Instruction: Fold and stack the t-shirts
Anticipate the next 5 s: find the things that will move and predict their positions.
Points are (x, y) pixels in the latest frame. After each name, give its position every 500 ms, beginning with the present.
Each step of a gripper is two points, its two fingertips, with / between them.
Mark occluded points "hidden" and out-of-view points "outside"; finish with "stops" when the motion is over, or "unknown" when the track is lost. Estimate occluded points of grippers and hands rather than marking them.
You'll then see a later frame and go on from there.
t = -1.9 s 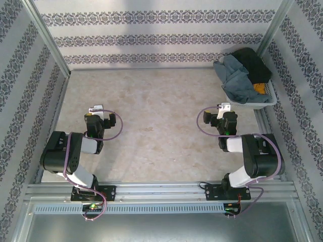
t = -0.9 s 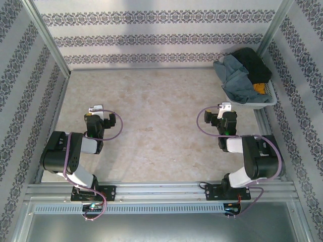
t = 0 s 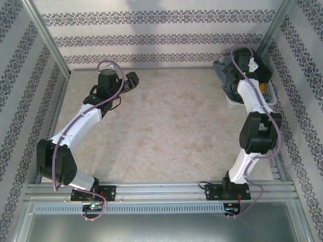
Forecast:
blue-grey t-shirt: (237, 82) (236, 80) (205, 70) (171, 88) (164, 100) (164, 100) (159, 100) (152, 100) (133, 103) (129, 104) (129, 104)
robot's left gripper: (119, 84)/(134, 77) (135, 82)/(141, 80) (132, 84)/(137, 82) (118, 89)/(126, 85) (132, 115)/(138, 109) (130, 105)/(134, 99) (155, 121)/(160, 114) (152, 114)/(152, 114) (104, 111)/(109, 105) (111, 114)/(120, 108) (129, 113)/(130, 113)
robot's right gripper: (231, 70)/(241, 82) (233, 79)/(234, 79) (236, 25)/(236, 26) (168, 58)/(176, 62) (182, 87)/(189, 90) (153, 118)/(160, 118) (179, 98)/(187, 100) (182, 106)/(186, 107) (154, 126)/(156, 126) (158, 99)/(161, 101) (158, 97)/(162, 100)

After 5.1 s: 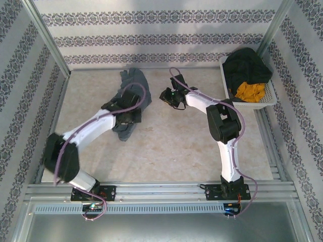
blue-grey t-shirt: (129, 104) (119, 111) (115, 116) (114, 117) (134, 110) (141, 93) (125, 100) (114, 109) (113, 112) (114, 115) (115, 118)
robot's left gripper: (135, 118)/(135, 118) (90, 131)/(90, 131) (84, 132)/(84, 132) (84, 130)/(84, 130) (94, 112)/(94, 112) (87, 78)/(87, 78) (72, 60)/(73, 59) (110, 62)/(110, 62) (98, 62)/(98, 62) (96, 76)/(97, 75) (94, 88)/(94, 88)
robot's right gripper: (162, 98)/(165, 101) (149, 92)/(155, 95) (137, 94)/(143, 98) (143, 100)/(143, 100) (179, 88)/(179, 88) (204, 64)/(204, 65) (233, 52)/(234, 53) (186, 75)/(189, 76) (124, 142)/(132, 135) (106, 156)/(113, 147) (127, 143)/(127, 142)

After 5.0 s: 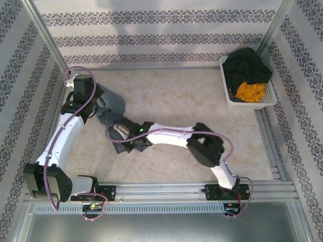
blue-grey t-shirt: (115, 118) (123, 111) (132, 105) (122, 109) (100, 119) (100, 117) (105, 116) (112, 114) (131, 102) (154, 87) (154, 101)
robot's left gripper: (94, 88)/(94, 88) (91, 86)/(91, 86) (74, 75)/(74, 74) (81, 44)/(81, 44) (103, 66)/(103, 66) (99, 69)/(99, 68) (98, 69)/(98, 69) (97, 70)/(98, 69) (98, 63)/(98, 63) (80, 40)/(80, 39) (114, 69)/(120, 61)
robot's right gripper: (126, 143)/(126, 143) (177, 89)/(177, 89) (220, 67)/(221, 67) (237, 35)/(238, 35) (143, 113)/(153, 110) (106, 151)/(118, 145) (102, 161)/(109, 155) (143, 130)/(143, 130) (186, 73)/(187, 73) (238, 42)/(238, 42) (196, 56)/(204, 60)

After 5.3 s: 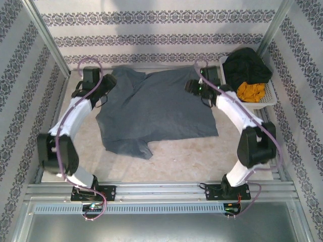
blue-grey t-shirt: (154, 109) (154, 109) (154, 109) (153, 109) (153, 109) (153, 109) (152, 108) (153, 101) (154, 91) (156, 83) (155, 68)
robot's left gripper: (108, 86)/(114, 80) (99, 134)/(103, 130) (100, 144)/(104, 139) (101, 144)/(106, 139) (104, 143)/(104, 143) (104, 136)/(104, 136) (104, 130)/(104, 130) (99, 91)/(99, 91) (68, 69)/(68, 69) (95, 59)/(95, 59) (88, 32)/(88, 32)
robot's right gripper: (189, 87)/(198, 90) (205, 124)/(212, 129) (207, 124)/(214, 130) (208, 127)/(215, 134) (212, 128)/(220, 135) (211, 131)/(217, 138) (212, 131)/(212, 132) (216, 73)/(216, 73) (243, 64)/(243, 64) (221, 51)/(221, 51) (227, 25)/(227, 25)

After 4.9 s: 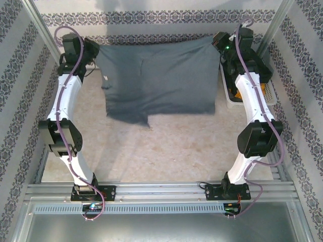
blue-grey t-shirt: (157, 79) (149, 48) (149, 93) (149, 97) stops
robot's left gripper: (96, 45)/(96, 45) (66, 37)/(66, 36) (92, 125)/(97, 117) (104, 137)/(110, 129) (111, 121)/(116, 115) (113, 125)/(118, 120) (114, 128)/(118, 125) (115, 131)/(120, 127) (115, 132)/(119, 130) (116, 128)/(116, 128) (110, 132)/(110, 132)
robot's right gripper: (218, 36)/(218, 36) (248, 39)/(248, 39) (219, 118)/(226, 126) (214, 111)/(222, 117) (208, 108)/(215, 112) (206, 108)/(212, 113) stops

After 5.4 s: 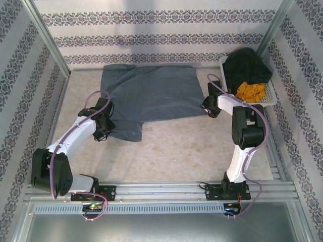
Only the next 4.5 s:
blue-grey t-shirt: (149, 97) (149, 100) (150, 102) (152, 108) (154, 114) (156, 113) (157, 113) (157, 114) (158, 114) (158, 110)
robot's left gripper: (107, 133)/(107, 133) (105, 130)/(106, 130) (103, 129)/(104, 129) (94, 145)/(94, 145) (100, 155)/(100, 155) (129, 131)/(129, 130) (147, 136)/(148, 136) (115, 142)/(116, 142) (106, 148)/(106, 148) (110, 127)/(111, 127)
robot's right gripper: (205, 108)/(210, 113) (202, 110)/(207, 114) (207, 117)/(207, 117) (213, 136)/(213, 136) (214, 149)/(214, 149) (217, 141)/(217, 141) (217, 141)/(217, 142) (218, 142)/(218, 142) (221, 143)/(221, 144) (222, 136)/(223, 136)

